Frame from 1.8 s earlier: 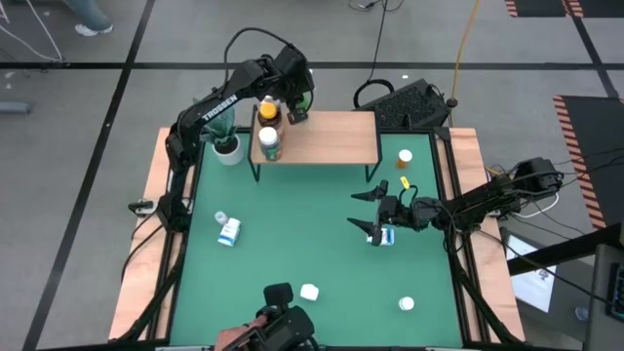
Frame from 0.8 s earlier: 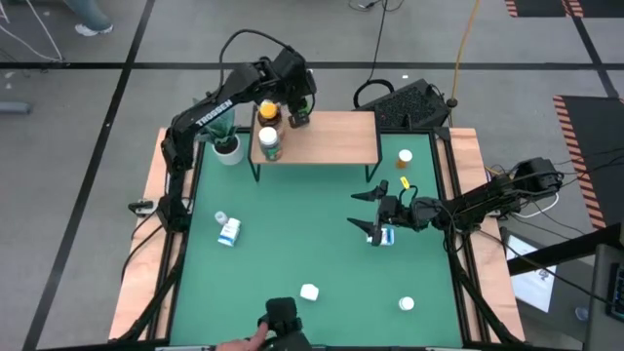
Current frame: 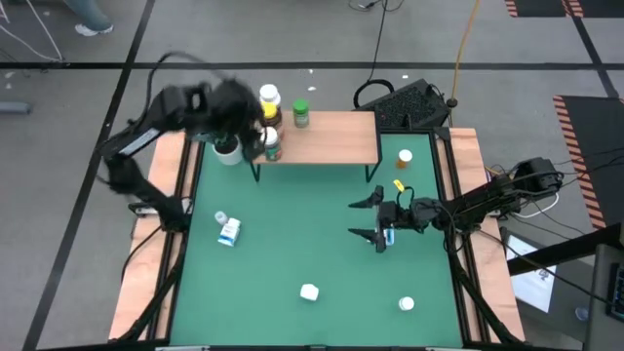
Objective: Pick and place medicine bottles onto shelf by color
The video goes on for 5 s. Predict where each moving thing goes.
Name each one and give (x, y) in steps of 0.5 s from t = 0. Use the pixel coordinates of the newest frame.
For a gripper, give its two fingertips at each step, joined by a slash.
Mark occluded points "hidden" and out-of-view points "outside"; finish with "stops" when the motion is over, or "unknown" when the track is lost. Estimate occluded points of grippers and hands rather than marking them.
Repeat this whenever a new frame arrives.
white bottle with blue label: (380, 237) (380, 237) (380, 237) hidden hidden hidden (377, 237) (362, 226) (347, 214) (335, 208) (327, 209)
robot's left gripper: (257, 120)/(263, 132) (258, 193)/(262, 202) (294, 228)/(294, 239) (300, 233)/(300, 248) (301, 226)/(301, 239) (302, 220)/(302, 234) (302, 221)/(302, 234) (302, 216)/(303, 229) (305, 210)/(307, 227) stops
robot's right gripper: (348, 229)/(348, 207) (348, 228)/(349, 206) (347, 230)/(348, 208) (334, 251)/(333, 229) (370, 253)/(370, 232) (387, 244)/(389, 224) (385, 249)/(386, 230) (374, 232)/(377, 219) (359, 216)/(363, 203) (332, 214)/(338, 201) (326, 218)/(331, 205)

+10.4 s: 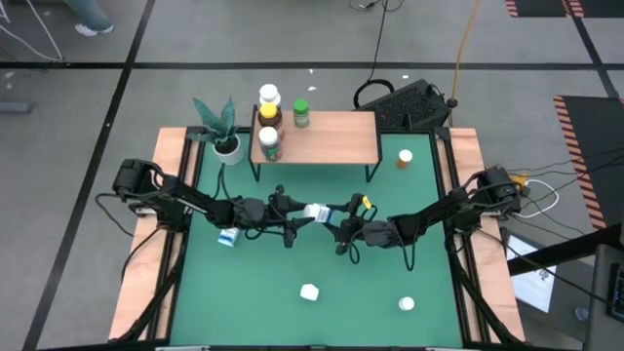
white bottle with blue label: (318, 213) (321, 204) (322, 198) (324, 198) (325, 204) (321, 207) (319, 214) (317, 231) (315, 228) stops
robot's left gripper: (312, 206)/(315, 217) (309, 198)/(315, 212) (323, 198)/(330, 217) (324, 198)/(330, 211) (324, 199)/(330, 215) (324, 201)/(329, 213) (322, 206)/(326, 217) (322, 228)/(320, 240) stops
robot's right gripper: (321, 223)/(326, 208) (324, 212)/(331, 199) (322, 206)/(330, 193) (322, 207)/(330, 194) (327, 212)/(335, 199) (322, 219)/(328, 204) (323, 233)/(330, 210) (321, 234)/(321, 208) (307, 236)/(307, 213) (310, 232)/(310, 217) (311, 228)/(311, 216)

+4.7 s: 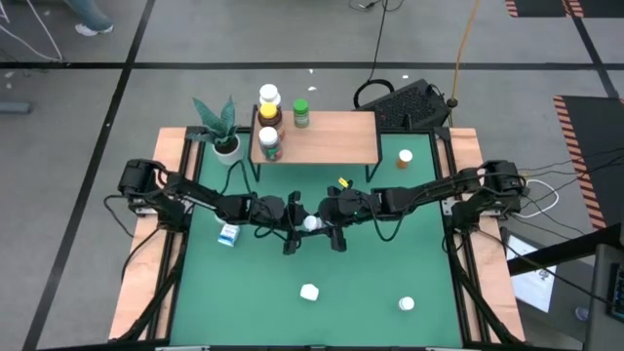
white bottle with blue label: (314, 225) (310, 225) (308, 225) (308, 224) (308, 224) (314, 221) (314, 173) (309, 152) (303, 140) (300, 134) (301, 134)
robot's left gripper: (318, 221)/(318, 233) (313, 226)/(312, 237) (312, 222)/(311, 233) (312, 223)/(312, 233) (313, 222)/(312, 233) (310, 213)/(312, 230) (292, 198)/(296, 217) (283, 199)/(286, 218) stops
robot's right gripper: (312, 231)/(312, 219) (313, 230)/(312, 214) (309, 224)/(309, 204) (305, 230)/(304, 211) (307, 227)/(306, 215) (309, 226)/(308, 215) (310, 183)/(312, 170) (295, 133)/(298, 122) (294, 135)/(297, 124) (296, 134)/(298, 122) (295, 134)/(298, 118)

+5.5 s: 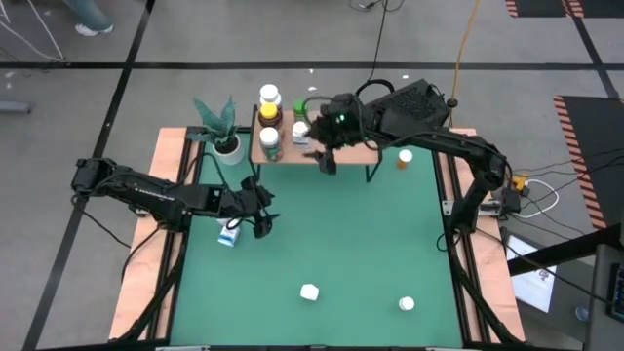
white square bottle: (309, 292) (309, 292) (309, 292) (309, 292) (309, 292) (310, 293) (311, 294) (312, 287) (314, 275) (315, 265) (314, 261)
robot's left gripper: (275, 197)/(281, 214) (242, 213)/(251, 227) (279, 232)/(281, 251) (300, 262)/(293, 281) (306, 279)/(295, 296) (312, 283)/(302, 302) (314, 286)/(308, 307) (317, 285)/(312, 302) (319, 279)/(317, 290) (318, 262)/(318, 273) (317, 259)/(318, 269)
robot's right gripper: (303, 154)/(304, 136) (318, 213)/(318, 195) (326, 218)/(325, 201) (325, 208)/(325, 191) (325, 205)/(326, 188) (328, 210)/(329, 194) (336, 230)/(336, 214) (337, 232)/(337, 215) (338, 236)/(337, 219) (331, 269)/(326, 250) (315, 275)/(310, 252)

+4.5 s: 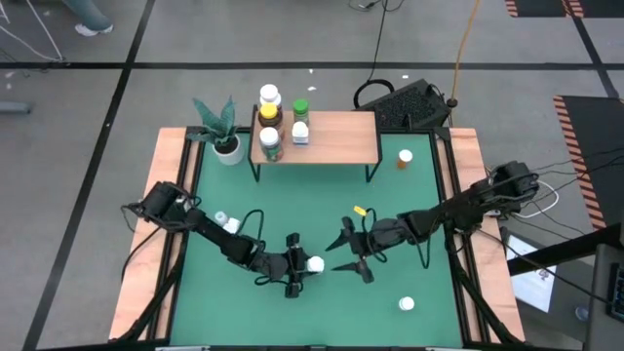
white square bottle: (315, 265) (314, 261) (314, 258) (314, 257) (315, 255) (312, 232) (309, 208) (301, 165) (299, 150) stops
robot's left gripper: (318, 262)/(318, 273) (317, 259)/(318, 269) (317, 255)/(318, 265) (318, 255)/(320, 265) (315, 250)/(319, 268) (307, 245)/(312, 265) (302, 240)/(308, 259) stops
robot's right gripper: (331, 269)/(326, 250) (315, 275)/(310, 252) (312, 268)/(310, 251) (312, 262)/(311, 251) (313, 262)/(311, 249) (317, 247)/(315, 234) (308, 218)/(307, 205) (298, 168)/(299, 155) (294, 153)/(295, 141) stops

